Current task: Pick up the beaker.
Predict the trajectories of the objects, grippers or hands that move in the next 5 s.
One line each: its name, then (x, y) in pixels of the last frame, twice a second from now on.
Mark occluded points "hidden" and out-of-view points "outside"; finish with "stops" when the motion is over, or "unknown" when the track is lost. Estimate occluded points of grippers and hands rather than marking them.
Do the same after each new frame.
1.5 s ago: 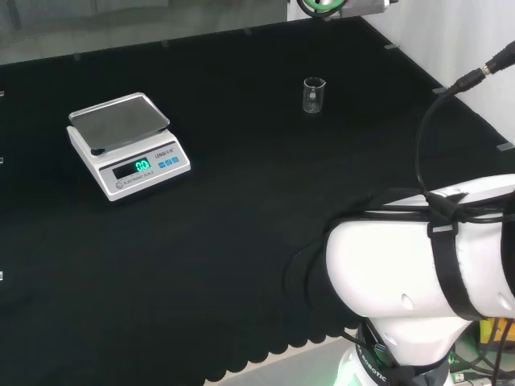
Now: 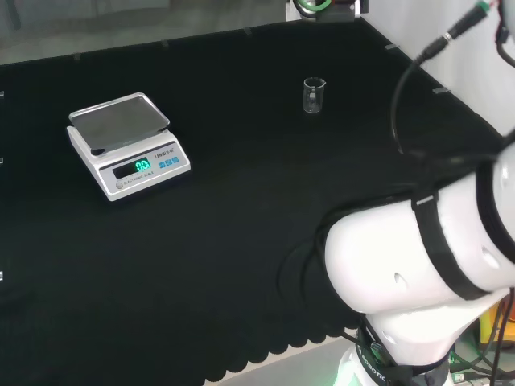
small clear glass beaker: (314, 96) (314, 96) (314, 96) (314, 96) (314, 96) (314, 96) (314, 96) (314, 96) (314, 96) (314, 95) (322, 68)
robot's hand: outside outside outside (308, 12) (313, 39) (299, 60) (298, 68) (306, 77) (310, 87) (313, 93) (324, 51)

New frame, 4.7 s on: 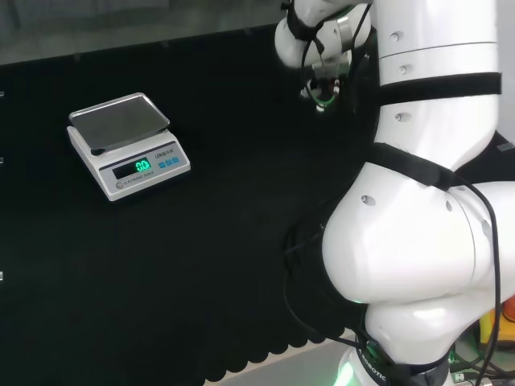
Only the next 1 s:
small clear glass beaker: (314, 95) (327, 51) (337, 15)
robot's hand: (315, 82) (328, 35) (332, 7)

